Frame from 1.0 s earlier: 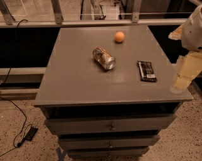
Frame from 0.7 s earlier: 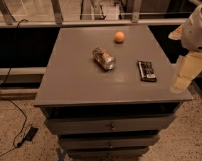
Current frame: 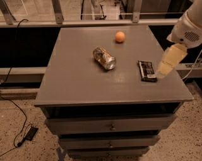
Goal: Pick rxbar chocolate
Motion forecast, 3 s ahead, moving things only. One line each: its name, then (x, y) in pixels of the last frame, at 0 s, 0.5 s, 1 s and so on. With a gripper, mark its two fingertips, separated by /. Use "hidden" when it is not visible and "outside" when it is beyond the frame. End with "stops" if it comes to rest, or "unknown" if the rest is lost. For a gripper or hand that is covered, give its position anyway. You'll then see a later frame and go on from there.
robot gripper: (159, 76)/(167, 50) (143, 70)/(154, 50) (130, 69)/(144, 53) (130, 73)/(145, 60) (135, 71)/(142, 65) (135, 68)/(142, 63) (135, 66)/(142, 60)

